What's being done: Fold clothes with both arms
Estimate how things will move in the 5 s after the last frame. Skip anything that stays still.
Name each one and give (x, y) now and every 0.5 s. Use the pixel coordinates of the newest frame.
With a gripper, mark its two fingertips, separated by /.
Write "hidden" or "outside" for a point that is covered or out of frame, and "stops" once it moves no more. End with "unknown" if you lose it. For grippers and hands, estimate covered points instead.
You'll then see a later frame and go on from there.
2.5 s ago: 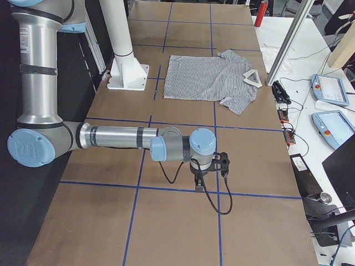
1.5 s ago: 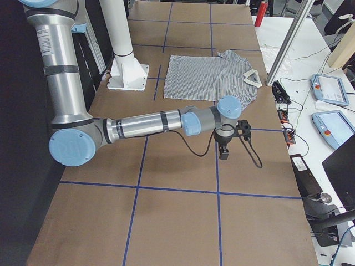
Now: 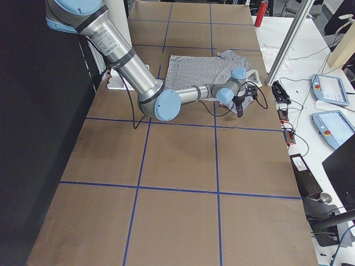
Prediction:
robot's right gripper: (236, 107)/(239, 117) (235, 108)/(238, 118) (235, 110)/(237, 118) (236, 110)/(237, 114) (238, 107)/(238, 107) (240, 106)/(240, 107) (242, 108)/(246, 116) (241, 107)/(246, 117) (239, 108)/(243, 118) (239, 111)/(241, 116) (241, 109)/(241, 109)

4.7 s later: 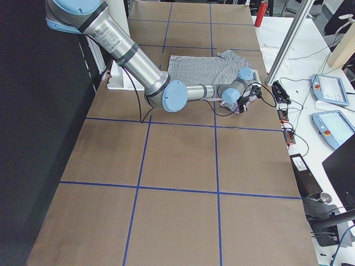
robot's left gripper: outside/(218, 3) outside/(218, 3) outside/(218, 3) outside/(218, 3) outside/(218, 3) (226, 1)/(223, 5) (227, 19)/(228, 23) (229, 36)/(231, 41) (227, 46)/(229, 52) (227, 48)/(229, 54) (228, 49)/(230, 54)
robot's right gripper: (240, 112)/(240, 113) (240, 102)/(240, 102) (234, 84)/(234, 84) (238, 82)/(238, 82) (238, 82)/(239, 85) (233, 72)/(237, 81) (223, 69)/(225, 79) (219, 70)/(220, 80) stops

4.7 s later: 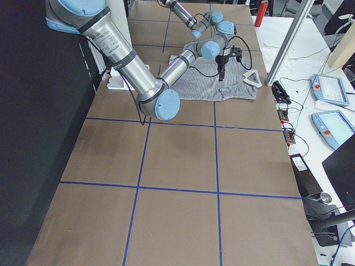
robot's left gripper: (227, 48)/(229, 54) (228, 50)/(230, 54) (230, 52)/(230, 53) (231, 51)/(231, 51) (231, 57)/(231, 57) (234, 64)/(234, 64) (234, 64)/(236, 66) (226, 59)/(228, 63) (210, 43)/(210, 48) (202, 36)/(202, 41) (202, 36)/(202, 40)
robot's right gripper: (219, 71)/(220, 81) (219, 71)/(220, 81) (219, 72)/(221, 83) (219, 72)/(221, 82) (219, 73)/(221, 84) (219, 74)/(220, 84) (219, 74)/(220, 85) (216, 74)/(216, 85) (192, 79)/(190, 90) (172, 84)/(169, 95) (165, 90)/(162, 100)

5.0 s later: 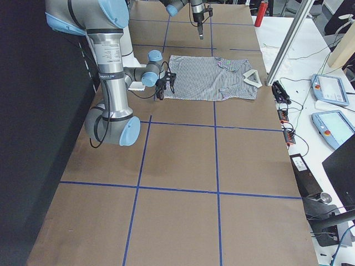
robot's left gripper: (202, 36)/(202, 40) (202, 36)/(202, 40) (202, 36)/(202, 40) (202, 36)/(202, 40) (202, 36)/(202, 40) (195, 40)/(197, 44) (176, 49)/(180, 54) (172, 53)/(175, 58) (171, 54)/(174, 60) (172, 56)/(174, 59) (173, 58)/(173, 58)
robot's right gripper: (165, 90)/(162, 100) (167, 90)/(164, 99) (168, 91)/(165, 100) (167, 93)/(165, 98) (167, 95)/(167, 96) (168, 91)/(168, 92) (169, 89)/(169, 89) (169, 88)/(169, 88) stops

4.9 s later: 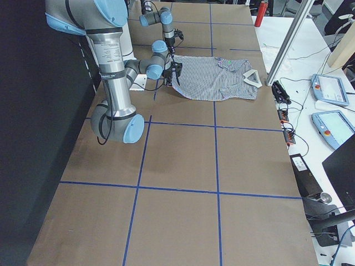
striped polo shirt: (212, 78) (207, 78) (202, 77) (197, 77) (202, 77) (207, 77) (209, 77) (210, 78) stops
robot's left gripper: (172, 58)/(173, 58) (171, 55)/(171, 55) (157, 49)/(157, 49) (153, 46)/(153, 46) (171, 42)/(171, 42) (191, 45)/(191, 45) (211, 51)/(211, 51) (217, 53)/(217, 53) stops
robot's right gripper: (170, 86)/(170, 86) (169, 85)/(169, 86) (158, 84)/(158, 84) (156, 80)/(156, 81) (184, 79)/(184, 80) (212, 84)/(212, 84) (226, 90)/(227, 90) (233, 90)/(233, 91) (236, 90)/(236, 90) stops

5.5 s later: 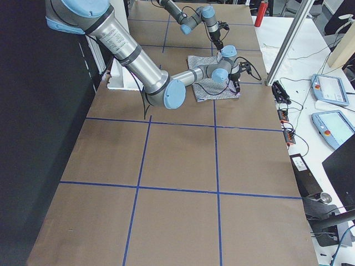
striped polo shirt: (213, 78) (213, 78) (213, 78) (213, 78) (213, 78) (213, 78) (209, 80) (199, 87) (189, 94) (182, 97) (177, 99)
robot's left gripper: (219, 51)/(221, 53) (217, 48)/(222, 53) (216, 46)/(220, 50) (215, 46)/(219, 49) (215, 45)/(219, 49) (214, 45)/(218, 48) (214, 45)/(218, 49) (214, 45)/(218, 48) (213, 45)/(217, 49) (211, 47)/(214, 50) (196, 55)/(200, 58)
robot's right gripper: (236, 87)/(238, 92) (229, 88)/(232, 98) (209, 88)/(211, 99) (201, 91)/(202, 102) (199, 94)/(201, 103) (199, 99)/(200, 101) (199, 100)/(199, 100) (191, 104)/(191, 105) (163, 107)/(163, 107) (143, 100)/(143, 102) (158, 77)/(158, 88)

